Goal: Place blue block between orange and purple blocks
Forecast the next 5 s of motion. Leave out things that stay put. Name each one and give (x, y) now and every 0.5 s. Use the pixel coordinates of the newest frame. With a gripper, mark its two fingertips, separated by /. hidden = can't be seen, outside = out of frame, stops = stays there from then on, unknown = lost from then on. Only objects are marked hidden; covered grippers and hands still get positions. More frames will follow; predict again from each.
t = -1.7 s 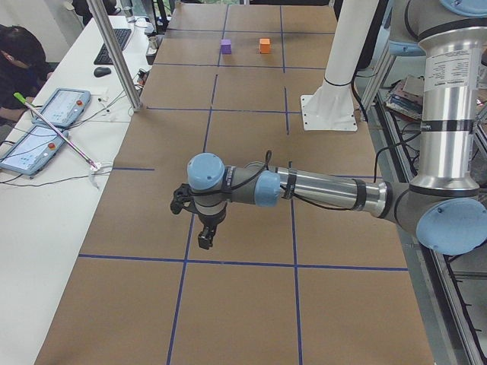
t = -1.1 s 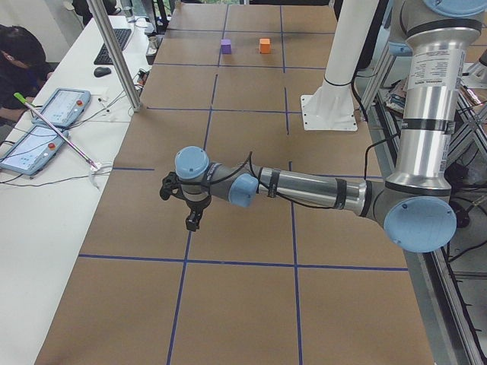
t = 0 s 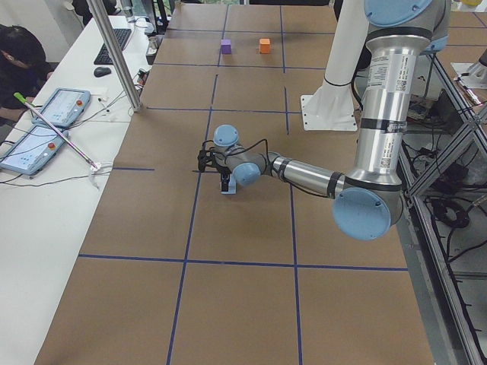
light blue block: (228, 185) (228, 183) (229, 168) (231, 124) (234, 116) (237, 112) (240, 108) stops
robot's left gripper: (225, 190)/(226, 172) (230, 193)/(231, 177) (230, 180)/(230, 169) (232, 131)/(234, 123) (238, 111)/(239, 104) (242, 113)/(242, 105) (231, 109)/(232, 97) (206, 134)/(212, 120) (193, 202)/(204, 182) (217, 254)/(224, 228) (230, 258)/(235, 231)
robot's right gripper: (250, 6)/outside (250, 6)/outside (250, 6)/(247, 0) (250, 6)/(247, 0) (250, 6)/(247, 0) (250, 7)/(247, 0) (249, 6)/outside (245, 7)/(243, 2) (240, 20)/(238, 14) (243, 41)/(242, 35) (248, 67)/(247, 59)

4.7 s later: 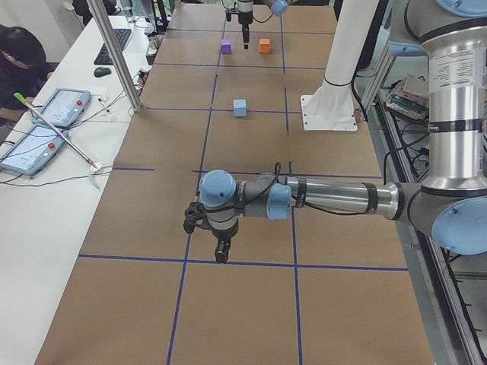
light blue block: (240, 108) (240, 108) (240, 108) (240, 108) (240, 108) (240, 108) (236, 106) (238, 90) (243, 72) (247, 53) (249, 46)
robot's left gripper: (225, 258)/(231, 232) (230, 257)/(235, 230) (230, 254)/(235, 228) (229, 254)/(234, 227) (229, 253)/(234, 226) (229, 253)/(234, 226) (229, 252)/(234, 225) (228, 251)/(234, 224) (227, 248)/(233, 222) stops
robot's right gripper: (245, 51)/(244, 44) (247, 75)/(247, 68) (240, 100)/(241, 90) (239, 107)/(239, 96) (241, 111)/(241, 100) (241, 113)/(241, 103) (238, 112)/(238, 105) (235, 86)/(235, 79) (245, 57)/(244, 52) (248, 51)/(247, 47) (250, 50)/(249, 46)

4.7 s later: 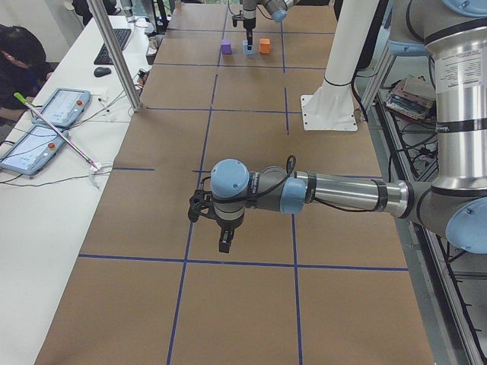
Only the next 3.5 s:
robot's left gripper: (226, 247)/(232, 221) (226, 248)/(233, 221) (226, 248)/(233, 221) (226, 248)/(233, 222) (227, 249)/(233, 222) (233, 259)/(238, 232) (240, 267)/(244, 240) (240, 267)/(245, 240)
robot's right gripper: (248, 51)/(248, 47) (250, 49)/(249, 44) (246, 42)/(245, 35) (244, 21)/(242, 15) (252, 6)/outside stops

